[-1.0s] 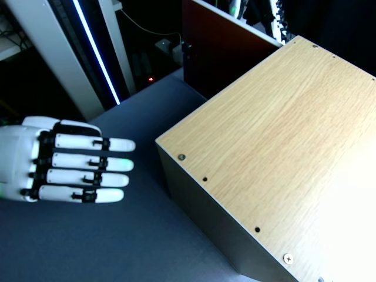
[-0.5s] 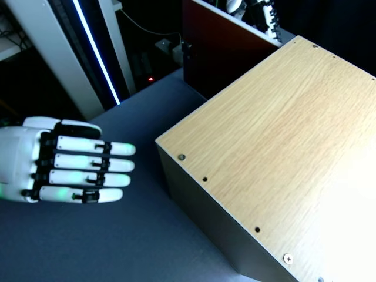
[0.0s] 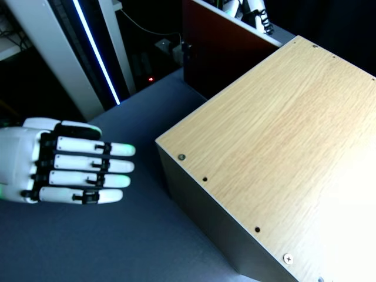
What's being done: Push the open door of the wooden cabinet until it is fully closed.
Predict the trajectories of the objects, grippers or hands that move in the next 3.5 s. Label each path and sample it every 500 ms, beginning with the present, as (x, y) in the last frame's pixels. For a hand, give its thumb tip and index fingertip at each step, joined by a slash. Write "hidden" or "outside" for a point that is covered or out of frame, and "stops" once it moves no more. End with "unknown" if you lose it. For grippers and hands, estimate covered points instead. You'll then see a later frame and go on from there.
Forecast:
red-brown cabinet door: (225, 65) (217, 69) (209, 77) (203, 87) (207, 104) (214, 123) hidden hidden
left robot hand: (101, 132)/(135, 150) (101, 132)/(135, 150) (101, 133)/(135, 150) (100, 133)/(135, 151) (100, 134)/(134, 151) (100, 134)/(134, 152) (98, 133)/(130, 150) (95, 132)/(125, 146)
right robot hand: (226, 18)/(264, 45) (221, 23)/(258, 50) (216, 28)/(250, 55) (208, 33)/(241, 61) (210, 43)/(241, 70) (209, 49)/(238, 79) (217, 32)/(254, 68) (233, 9)/(280, 51)

